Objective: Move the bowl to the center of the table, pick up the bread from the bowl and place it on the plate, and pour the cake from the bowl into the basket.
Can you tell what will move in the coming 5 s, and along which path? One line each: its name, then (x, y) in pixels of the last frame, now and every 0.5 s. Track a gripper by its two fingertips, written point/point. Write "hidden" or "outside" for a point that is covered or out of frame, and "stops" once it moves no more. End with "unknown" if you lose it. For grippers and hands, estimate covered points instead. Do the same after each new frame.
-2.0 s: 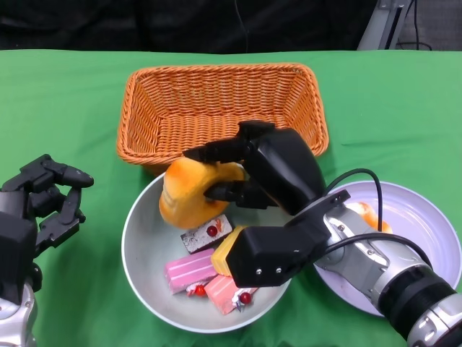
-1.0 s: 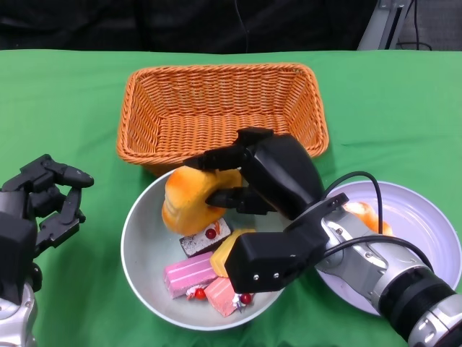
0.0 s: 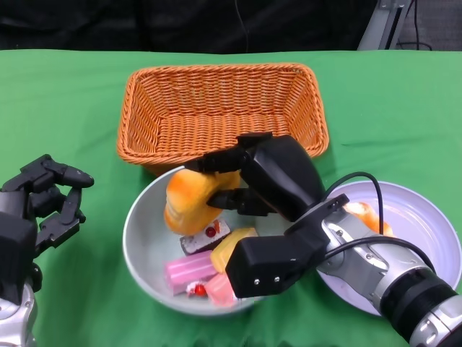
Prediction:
golden croissant: (202, 199) (202, 197) (201, 191) (217, 182) (256, 177) (310, 184) (359, 202) (381, 207) (391, 200) (401, 193) (406, 200)
left gripper: (77, 188)/(92, 181) (77, 188)/(93, 181) (77, 188)/(93, 181) (78, 188)/(93, 182) (76, 188)/(90, 183) (74, 189)/(87, 183) (73, 190)/(86, 184) stops
right gripper: (207, 202)/(184, 165) (204, 201)/(182, 164) (203, 196)/(182, 157) (221, 190)/(202, 149) (260, 188)/(248, 143) (315, 196)/(312, 146) (364, 213)/(367, 163) (384, 219)/(390, 172) (391, 214)/(397, 172) (398, 210)/(403, 171) (404, 218)/(405, 181)

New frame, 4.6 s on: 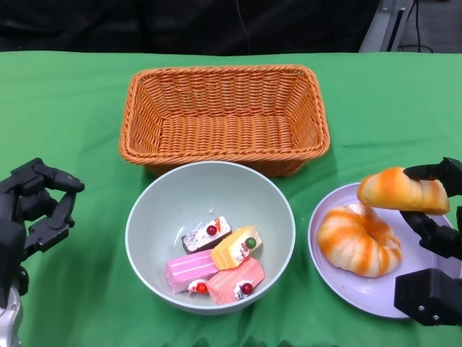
golden croissant: (403, 192) (406, 202) (407, 207) (403, 206) (402, 209) (401, 211) (399, 222) (399, 227) stops
left gripper: (71, 192)/(84, 187) (70, 192)/(84, 186) (70, 192)/(84, 186) (71, 192)/(85, 186) (72, 192)/(87, 186) (74, 192)/(88, 187) (74, 192)/(88, 187) (75, 192)/(89, 187) (94, 196)/(106, 177) (120, 215)/(132, 170) (124, 249)/(147, 183)
right gripper: (399, 209)/(404, 171) (405, 220)/(406, 183) (407, 229)/(405, 189) (404, 232)/(404, 183) (400, 231)/(407, 174) (396, 230)/(410, 164) (381, 212)/(388, 151) (373, 204)/(369, 167) (369, 209)/(358, 211) (365, 214)/(356, 238) (367, 212)/(356, 237)

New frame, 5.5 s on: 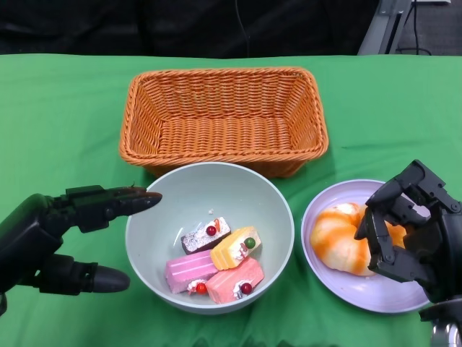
pale green bowl: (209, 237) (209, 237) (209, 237) (209, 237) (209, 237) (206, 237) (210, 236) (216, 229) (218, 226) (216, 217) (214, 194)
chocolate cake slice: (205, 236) (205, 236) (205, 236) (205, 236) (205, 236) (204, 236) (206, 234) (211, 229) (211, 227) (209, 220) (210, 199)
yellow cake slice: (235, 248) (235, 248) (235, 248) (235, 248) (235, 248) (233, 247) (236, 245) (241, 237) (242, 232) (242, 222) (244, 199)
magenta-pink cake slice: (191, 272) (191, 272) (191, 272) (191, 272) (191, 272) (191, 272) (195, 270) (204, 264) (208, 262) (209, 254) (209, 235)
salmon-pink cake slice: (234, 281) (234, 281) (234, 281) (234, 281) (234, 281) (234, 279) (238, 277) (245, 268) (249, 263) (251, 251) (255, 228)
left gripper: (129, 282)/(162, 197) (134, 287)/(170, 214) (138, 293)/(178, 232) (142, 298)/(186, 250) (150, 300)/(196, 261) (149, 302)/(188, 270) (158, 299)/(192, 274) (172, 295)/(194, 282) (180, 294)/(195, 283) (182, 289)/(195, 274) (182, 273)/(193, 256)
right gripper: (369, 210)/(355, 237) (368, 209)/(354, 237) (367, 209)/(353, 237) (367, 208)/(352, 236) (366, 212)/(351, 241) (366, 212)/(351, 241) (364, 212)/(350, 241) (363, 212)/(350, 241) (363, 212)/(349, 241) (362, 213)/(347, 242) (360, 216)/(346, 245)

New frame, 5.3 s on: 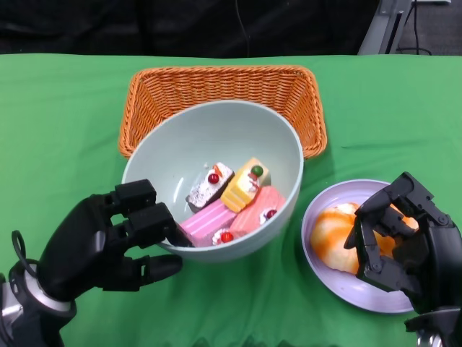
pale green bowl: (212, 181) (210, 154) (213, 119) (229, 95) (246, 71) (252, 65) (266, 63) (278, 47) (272, 33) (264, 33) (257, 33)
chocolate cake slice: (210, 187) (209, 164) (210, 132) (225, 110) (241, 88) (243, 82) hidden hidden hidden hidden hidden
yellow cake slice: (245, 185) (244, 159) (245, 126) (258, 100) (272, 75) (273, 67) (275, 64) (249, 45) hidden hidden hidden
magenta-pink cake slice: (209, 224) (210, 197) (217, 159) hidden hidden hidden hidden hidden hidden hidden hidden
salmon-pink cake slice: (258, 213) (258, 184) (260, 145) hidden hidden hidden hidden hidden hidden hidden hidden
left gripper: (182, 263)/(192, 246) (185, 237)/(195, 217) (193, 194)/(203, 170) (214, 160)/(223, 132) (235, 127)/(243, 94) (251, 110)/(255, 75) (266, 99)/(262, 64) (280, 47)/(254, 18) (263, 9)/(227, 7) (245, 6)/(218, 10) (228, 3)/(208, 12)
right gripper: (359, 218)/(345, 247) (345, 237)/(335, 262) (329, 253)/(320, 275) (323, 259)/(315, 269) (317, 266)/(309, 264) (315, 267)/(306, 263) (315, 268)/(306, 266) (315, 267)/(306, 265) (313, 273)/(302, 272) stops

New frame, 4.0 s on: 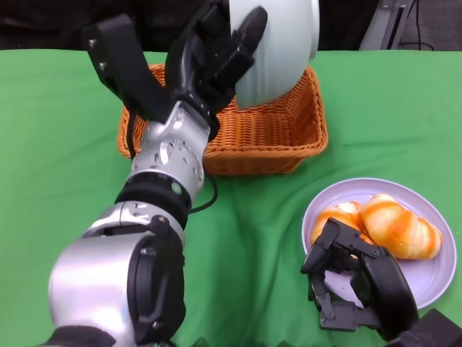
pale green bowl: (272, 33) (264, 33) (257, 33) (249, 33) (259, 17) (261, 14) (254, 30) (237, 51) (210, 83) (192, 115) (174, 150)
left gripper: (263, 9)/(227, 7) (245, 6)/(218, 10) (228, 3)/(208, 12) (211, 0)/(199, 14) (237, 0)/(208, 5) (249, 20)/(220, 14) (241, 71)/(238, 49) (221, 115)/(236, 87) (190, 153)/(206, 134) (168, 195)/(184, 182) (153, 235)/(165, 227)
right gripper: (313, 273)/(302, 272) (313, 274)/(302, 273) (313, 275)/(302, 275) (313, 276)/(302, 276) (313, 276)/(302, 277) (313, 276)/(302, 277) (314, 276)/(304, 276) (315, 276)/(306, 276) (317, 275)/(308, 275) (318, 275)/(309, 274) (320, 274)/(311, 273)

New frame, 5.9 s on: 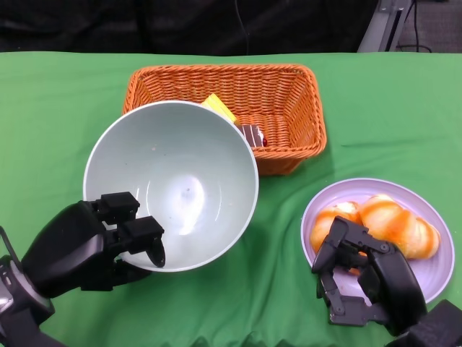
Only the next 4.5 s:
pale green bowl: (170, 186) (171, 195) (182, 217) (179, 227) (176, 237) (174, 243) (173, 237) (172, 231) (175, 226) (182, 220)
left gripper: (154, 269)/(162, 266) (157, 277)/(164, 275) (160, 296)/(169, 293) (162, 307)/(171, 304) (163, 318)/(173, 315) (164, 327)/(176, 321) (164, 328)/(184, 308) (163, 329)/(193, 296) (166, 326)/(195, 269) (171, 322)/(193, 232)

